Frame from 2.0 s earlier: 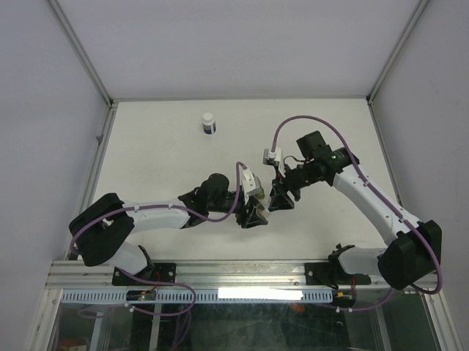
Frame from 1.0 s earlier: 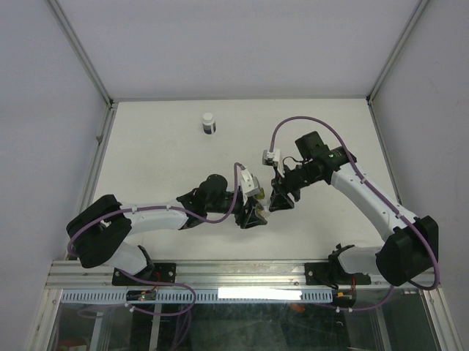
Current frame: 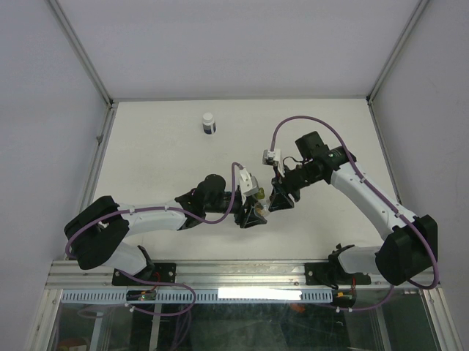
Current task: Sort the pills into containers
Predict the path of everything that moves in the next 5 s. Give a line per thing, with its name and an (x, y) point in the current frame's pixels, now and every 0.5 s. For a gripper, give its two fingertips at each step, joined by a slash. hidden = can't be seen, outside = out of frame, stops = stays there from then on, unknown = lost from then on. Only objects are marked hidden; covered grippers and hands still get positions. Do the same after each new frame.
robot's right gripper: (269, 209)/(270, 200) (271, 212)/(271, 202) (276, 213)/(270, 200) (274, 212)/(272, 192) (268, 210)/(270, 197) (270, 209)/(270, 201) (275, 211)/(270, 201) (278, 220)/(269, 192) (271, 210)/(273, 195) stops

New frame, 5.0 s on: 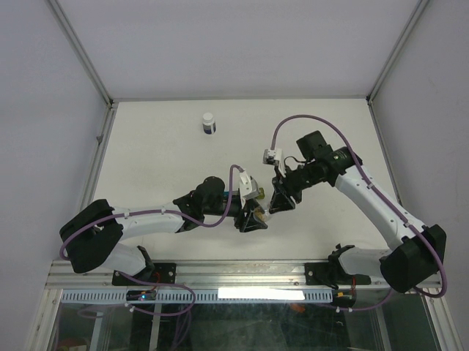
robot's right gripper: (270, 211)/(271, 203) (274, 212)/(269, 201) (276, 217)/(269, 191) (271, 215)/(272, 200) (272, 214)/(272, 204) (276, 214)/(270, 203) (279, 222)/(266, 197) (271, 217)/(271, 198) (268, 213)/(269, 204) (271, 214)/(267, 203) (269, 213)/(261, 189)

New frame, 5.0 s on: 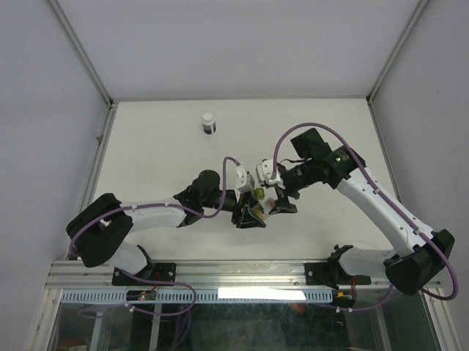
robot's right gripper: (269, 212)/(261, 186) (266, 210)/(268, 194) (266, 208)/(268, 196) (268, 206)/(268, 197) (271, 208)/(266, 197) (271, 208)/(271, 188) (268, 206)/(268, 201) (271, 209)/(265, 198) (272, 213)/(267, 191) (269, 210)/(269, 197) (270, 210)/(268, 199)

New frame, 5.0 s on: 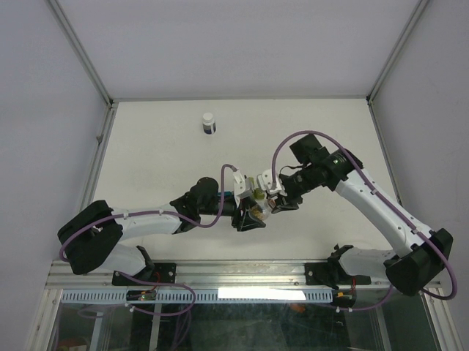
robot's right gripper: (272, 210)/(268, 199) (278, 218)/(269, 190) (271, 216)/(270, 198) (269, 211)/(268, 202) (272, 210)/(266, 200) (273, 209)/(266, 199) (281, 219)/(265, 192) (268, 211)/(269, 189) (265, 209)/(267, 196) (269, 210)/(266, 200) (272, 207)/(264, 197)

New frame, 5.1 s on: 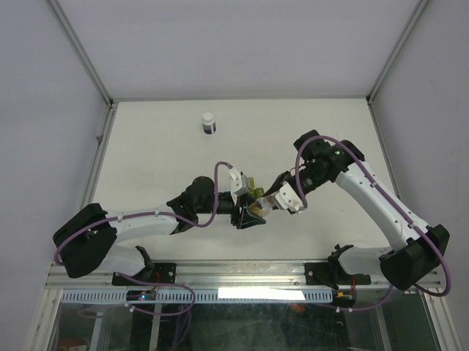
clear pill bottle: (260, 208) (261, 208) (258, 209) (241, 208) (226, 206) (224, 207) (228, 208) (231, 202) (230, 189) (235, 192) (237, 192)
bottle cap with orange label: (271, 201) (274, 200) (277, 187) (265, 161) (245, 146) stops
robot's left gripper: (264, 208)/(266, 221) (264, 210)/(266, 222) (263, 212)/(265, 224) (241, 205)/(246, 218) (229, 204)/(234, 217) (229, 206)/(234, 218) (234, 205)/(239, 219) (241, 204)/(245, 218) (242, 197)/(245, 210) (237, 184)/(240, 197) (237, 191)/(241, 203)
robot's right gripper: (272, 207)/(265, 197) (272, 208)/(265, 198) (278, 199)/(272, 188) (255, 163)/(259, 156) (237, 147)/(243, 142) (233, 147)/(245, 137) (253, 147)/(264, 132) (281, 172)/(290, 157) (287, 168)/(296, 153) stops

